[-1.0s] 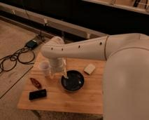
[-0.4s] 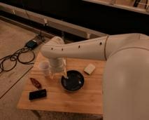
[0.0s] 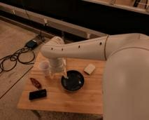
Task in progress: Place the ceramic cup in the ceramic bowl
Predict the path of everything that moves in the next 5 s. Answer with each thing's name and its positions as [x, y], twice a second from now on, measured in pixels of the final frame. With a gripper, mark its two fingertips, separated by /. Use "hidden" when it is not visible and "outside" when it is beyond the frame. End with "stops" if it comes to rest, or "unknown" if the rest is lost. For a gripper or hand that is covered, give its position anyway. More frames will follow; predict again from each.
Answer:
white cup: [45, 69] [45, 69] [45, 69] [45, 69] [45, 69] [45, 69] [45, 69] [45, 68] [47, 68] [47, 68] [51, 65]
robot's right gripper: [52, 78]/[67, 77] [52, 78]/[67, 77] [52, 78]/[67, 77] [52, 76]/[66, 74] [50, 69]/[63, 68] [46, 67]/[59, 65] [46, 66]/[58, 64] [46, 68]/[58, 66] [50, 68]/[55, 68] [52, 68]/[53, 68] [56, 66]/[57, 66]

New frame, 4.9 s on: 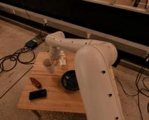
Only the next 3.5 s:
white cup: [49, 66] [57, 64] [64, 68] [70, 72] [72, 75] stops
robot's right gripper: [54, 66]/[55, 66] [63, 65]/[64, 65] [70, 69]/[71, 69] [75, 74]/[76, 74] [76, 77]/[78, 77] [73, 76]/[83, 79] [70, 76]/[85, 79] [70, 75]/[85, 78]

